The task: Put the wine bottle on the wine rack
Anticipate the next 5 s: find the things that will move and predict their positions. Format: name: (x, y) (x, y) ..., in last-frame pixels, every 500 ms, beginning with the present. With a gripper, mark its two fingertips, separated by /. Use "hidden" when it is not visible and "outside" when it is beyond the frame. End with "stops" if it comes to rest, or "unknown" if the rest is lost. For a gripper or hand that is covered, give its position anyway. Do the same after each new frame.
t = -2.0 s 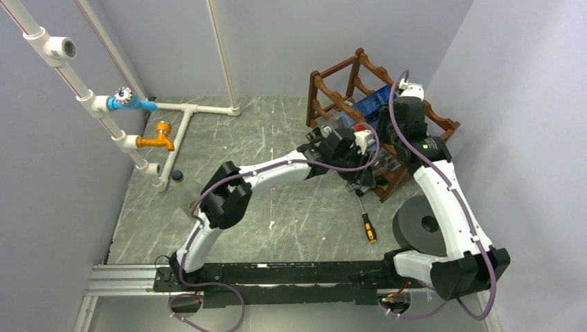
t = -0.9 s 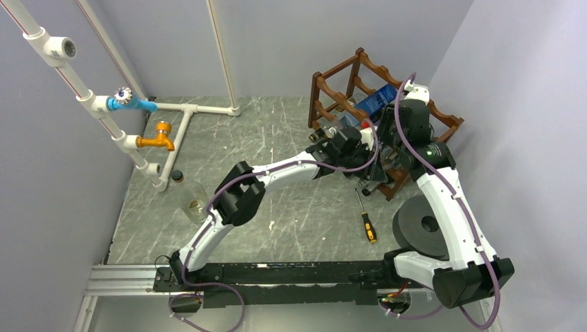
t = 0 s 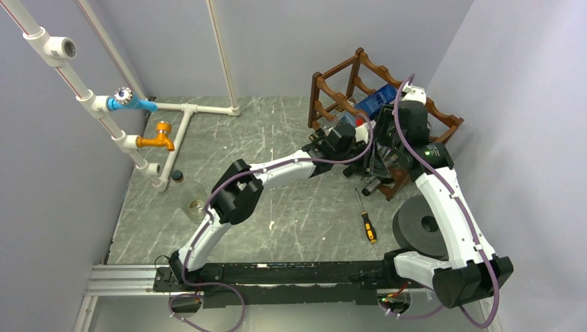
clear glass wine bottle: (398, 154) (400, 154) (406, 154) (425, 171) (443, 188) hidden hidden hidden hidden hidden hidden
robot's left gripper: (382, 175)/(389, 175) (381, 174)/(390, 173) (374, 163)/(385, 163) (372, 161)/(383, 161) (366, 170)/(376, 171) (358, 160)/(373, 166) (305, 139)/(322, 158) (283, 149)/(302, 171) stops
robot's right gripper: (375, 128)/(388, 132) (374, 128)/(387, 131) (373, 125)/(387, 128) (372, 126)/(385, 129) (372, 127)/(386, 129) (388, 125)/(412, 133) (434, 141)/(454, 161) (418, 143)/(429, 153) (405, 139)/(417, 147) (423, 133)/(446, 154) (430, 163)/(440, 189)

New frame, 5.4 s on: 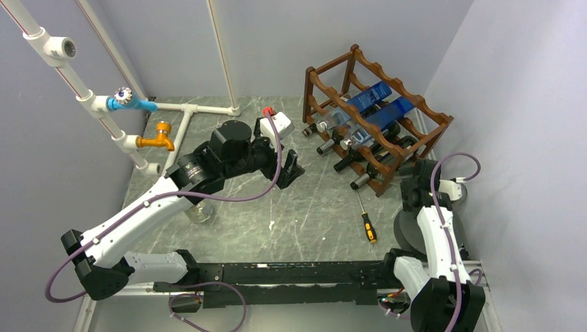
clear glass wine bottle: (444, 188) (444, 188) (444, 188) (444, 189) (445, 190) (444, 190) (443, 191) (443, 190) (440, 187) (429, 186) (414, 191)
robot's right gripper: (404, 174)/(407, 197) (401, 174)/(400, 196) (403, 169)/(400, 188) (402, 174)/(400, 189) (405, 175)/(402, 188) (410, 171)/(405, 183) (422, 166)/(415, 178) (424, 174)/(418, 186) (417, 180)/(417, 193) (404, 184)/(406, 198) (387, 195)/(391, 208)

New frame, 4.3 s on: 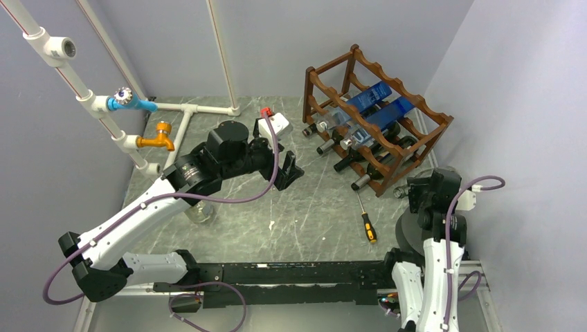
clear glass wine bottle: (435, 183) (420, 189) (409, 194) (400, 196) (391, 197) (346, 204) (292, 215) (279, 242) (283, 258) (284, 251) (286, 217)
robot's left gripper: (284, 149)/(303, 172) (283, 148)/(302, 171) (281, 147)/(301, 168) (280, 146)/(301, 167) (285, 151)/(305, 171) (290, 162)/(310, 179) (273, 174)/(295, 187) (258, 183)/(281, 190) (229, 166)/(255, 171) (216, 167)/(243, 172) (221, 172)/(247, 175)
robot's right gripper: (411, 179)/(412, 193) (391, 192)/(395, 206) (377, 202)/(381, 216) (362, 200)/(366, 214) (351, 200)/(354, 214) (338, 202)/(341, 215) (318, 197)/(323, 205) (305, 179)/(305, 179) (287, 227)/(298, 208) (280, 272)/(282, 244) (271, 225)/(288, 209)

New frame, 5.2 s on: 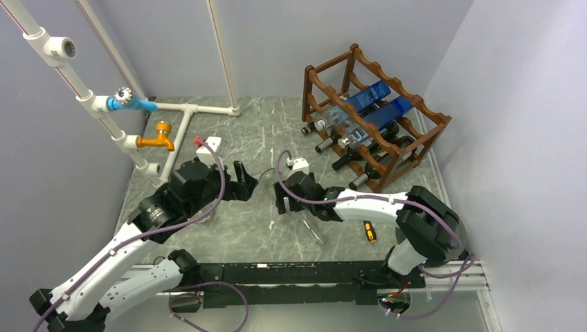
clear glass wine bottle: (287, 200) (293, 199) (296, 200) (301, 195) (308, 186) (306, 184) (304, 182) (307, 181) (316, 181) (325, 180) (337, 179)
robot's left gripper: (230, 176)/(256, 180) (248, 202)/(269, 201) (265, 220)/(285, 219) (286, 226)/(306, 229) (277, 216)/(292, 219) (274, 211)/(291, 219) (281, 207)/(289, 212) (274, 216)/(283, 221) (280, 218)/(287, 223) (299, 206)/(306, 211) (313, 202)/(320, 206)
robot's right gripper: (278, 203)/(300, 197) (280, 196)/(303, 195) (293, 192)/(315, 190) (312, 180)/(335, 181) (321, 183)/(345, 184) (325, 182)/(349, 183) (329, 182)/(354, 182) (340, 153)/(368, 153) (387, 124)/(415, 135) (419, 133)/(430, 145) (416, 137)/(418, 140)

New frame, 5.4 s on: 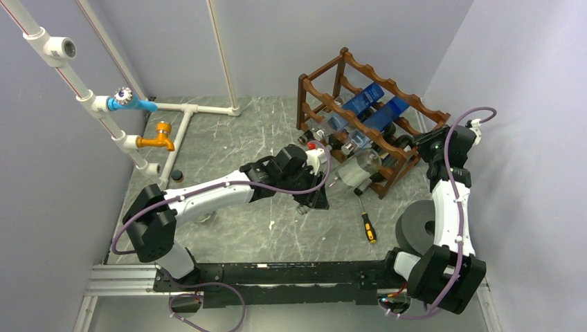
clear glass wine bottle: (348, 177) (347, 179) (346, 180) (345, 179) (345, 178) (351, 175) (358, 168) (370, 158) (382, 149) stops
robot's left gripper: (321, 203)/(328, 206) (323, 208)/(330, 211) (321, 206)/(329, 210) (321, 206)/(329, 209) (320, 205)/(328, 210) (324, 202)/(332, 206) (331, 195)/(338, 201) (344, 178)/(351, 185) (354, 172)/(361, 179) (359, 170)/(366, 177) (360, 171)/(366, 178)
robot's right gripper: (415, 137)/(418, 142) (412, 139)/(415, 144) (408, 141)/(410, 147) (406, 142)/(409, 147) (406, 142)/(408, 147) (405, 142)/(408, 148) (404, 143)/(406, 148) (401, 144)/(403, 149) stops

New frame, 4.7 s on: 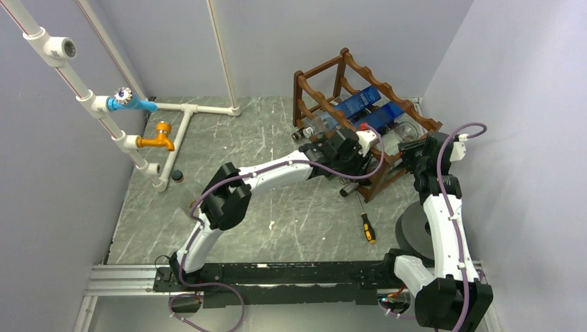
robot's left gripper: (359, 170)/(366, 177) (360, 171)/(367, 177) (358, 167)/(371, 179) (362, 157)/(370, 165) (358, 156)/(373, 171) (349, 166)/(365, 180) (348, 174)/(354, 179) stops

